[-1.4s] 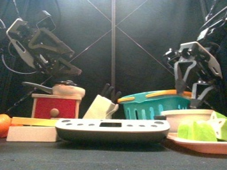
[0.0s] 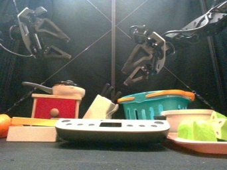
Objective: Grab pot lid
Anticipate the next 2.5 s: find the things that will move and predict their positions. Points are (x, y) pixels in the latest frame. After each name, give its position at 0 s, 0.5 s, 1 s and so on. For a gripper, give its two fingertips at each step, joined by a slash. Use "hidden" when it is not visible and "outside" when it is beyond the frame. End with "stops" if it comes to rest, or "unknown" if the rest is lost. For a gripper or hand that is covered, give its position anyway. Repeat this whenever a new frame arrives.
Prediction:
left gripper: (69, 40)/(71, 57) (68, 60)/(67, 69) (69, 75)/(65, 78) (72, 82)/(64, 83) (73, 82)/(66, 84) (73, 82)/(67, 84)
right gripper: (123, 72)/(125, 84) (122, 72)/(124, 84) (122, 72)/(123, 84) (122, 73)/(123, 85) (122, 75)/(123, 86) (121, 78)/(123, 88)

